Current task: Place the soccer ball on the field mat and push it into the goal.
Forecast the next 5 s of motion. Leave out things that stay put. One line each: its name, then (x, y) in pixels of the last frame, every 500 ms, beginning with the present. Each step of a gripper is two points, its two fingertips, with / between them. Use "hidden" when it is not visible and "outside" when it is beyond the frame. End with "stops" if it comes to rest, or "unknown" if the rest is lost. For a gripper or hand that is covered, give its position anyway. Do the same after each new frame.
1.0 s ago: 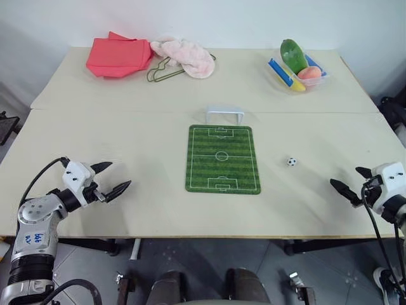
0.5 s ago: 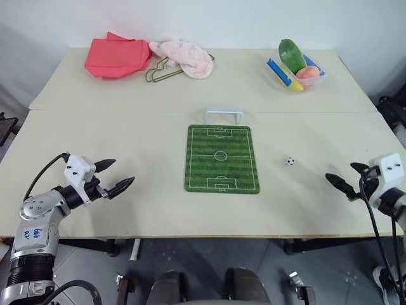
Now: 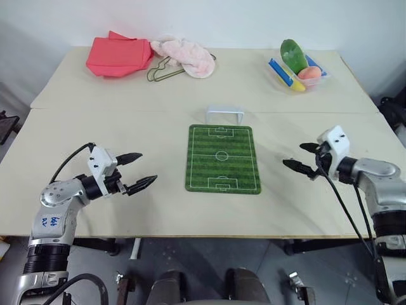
small soccer ball: (291, 162) (271, 165) (245, 168) (219, 172) (219, 175) (218, 179) (218, 179) (218, 179) (222, 145) (230, 121) (230, 117)
left gripper: (143, 154)/(157, 175) (147, 158)/(160, 180) (151, 162)/(162, 186) (154, 167)/(164, 193) (152, 169)/(163, 194) (152, 166)/(164, 190) (152, 163)/(164, 187) (153, 165)/(164, 189) (149, 159)/(162, 183) (138, 151)/(153, 173) (123, 152)/(139, 171)
right gripper: (282, 161)/(299, 146) (260, 168)/(272, 154) (236, 172)/(242, 161) (212, 177)/(212, 167) (212, 180)/(212, 171) (211, 185)/(211, 170) (214, 176)/(214, 160) (212, 187)/(213, 185) (231, 138)/(232, 135) (269, 137)/(271, 132) (292, 169)/(299, 151)

